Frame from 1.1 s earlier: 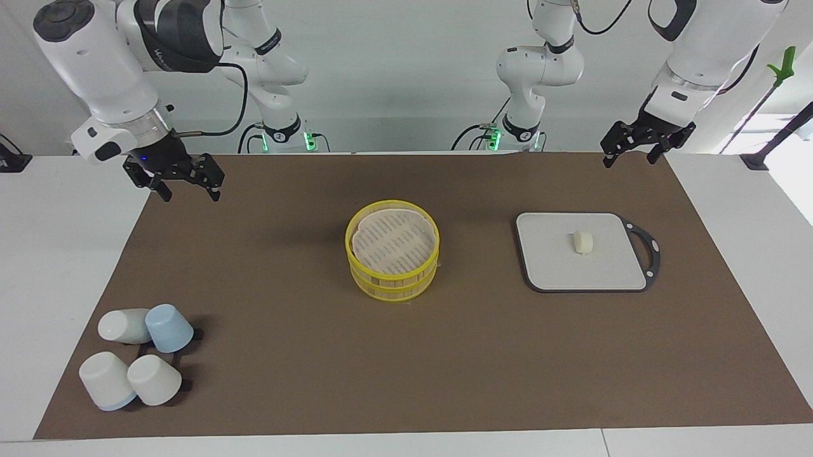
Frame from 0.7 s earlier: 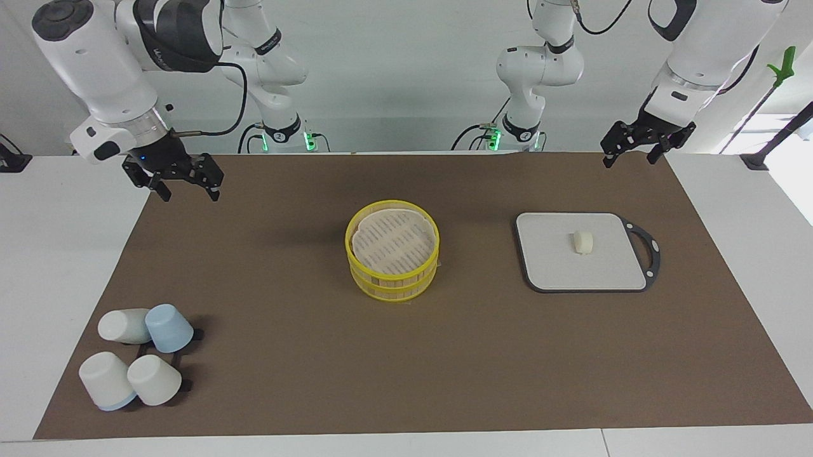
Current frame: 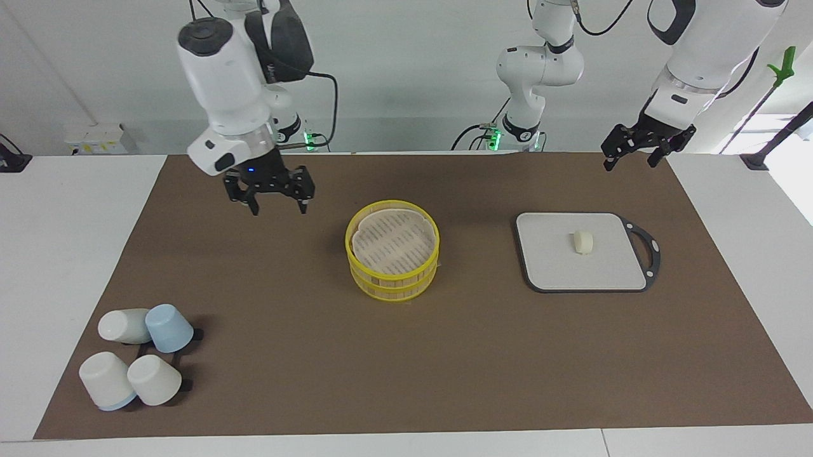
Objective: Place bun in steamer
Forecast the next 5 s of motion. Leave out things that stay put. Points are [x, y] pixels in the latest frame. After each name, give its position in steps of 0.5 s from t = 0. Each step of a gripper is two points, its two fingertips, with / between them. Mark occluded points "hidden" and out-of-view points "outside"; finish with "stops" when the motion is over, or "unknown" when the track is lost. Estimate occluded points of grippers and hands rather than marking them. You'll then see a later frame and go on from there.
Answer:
yellow-rimmed bamboo steamer lid: [393, 242] [393, 242] [393, 242] [389, 241] [317, 251] [224, 271] [158, 289] [164, 283] [189, 278] [308, 248] [355, 238]
small white bun: [582, 241] [582, 241] [582, 241] [583, 242] [589, 239] [530, 240] [427, 246] [403, 255] stops
robot's left gripper: [610, 168]/[651, 164] [611, 208]/[647, 205] [576, 238]/[610, 237] [571, 242]/[597, 243] [584, 244]/[590, 244] [531, 235]/[538, 233] [407, 248]/[414, 247] [394, 260]/[408, 256] [430, 251]/[461, 238] [560, 204]/[594, 192] [585, 180]/[623, 174]
robot's right gripper: [259, 213]/[302, 212] [385, 218]/[424, 218] [418, 236]/[452, 237] [429, 241]/[439, 241] [387, 246]/[391, 246] [259, 267]/[264, 266] [218, 273]/[223, 272] [223, 268]/[228, 267] [236, 269]/[240, 269] [375, 243]/[379, 243] [431, 243]/[434, 243]

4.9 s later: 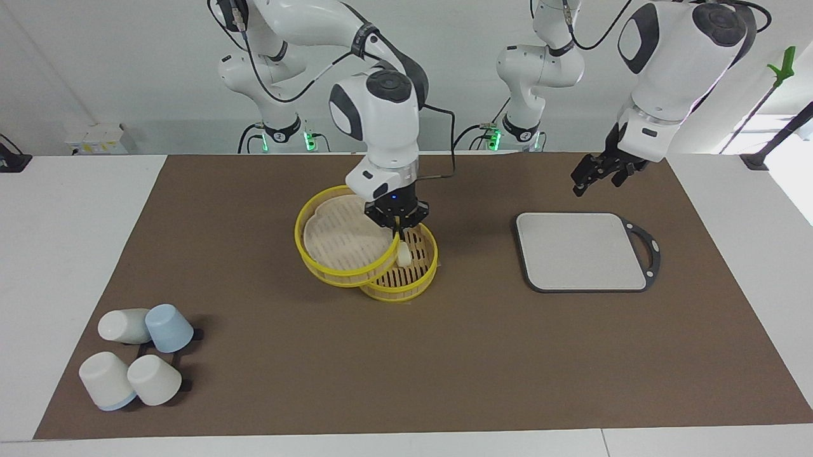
yellow-rimmed bamboo steamer lid: [347, 236] [389, 243] stops
robot's left gripper: [584, 183]/[621, 176] [592, 168]/[631, 163] [601, 168]/[639, 163] [602, 170]/[640, 166] [608, 165]/[649, 162] stops
robot's right gripper: [423, 241]/[427, 241] [435, 250]/[438, 250] [437, 249]/[440, 249] [438, 248]/[441, 248] [432, 247]/[445, 248] [404, 246]/[441, 250] [346, 249]/[386, 249] [267, 241]/[312, 238] [205, 201]/[253, 198] [172, 202]/[219, 201] [174, 203]/[221, 201]

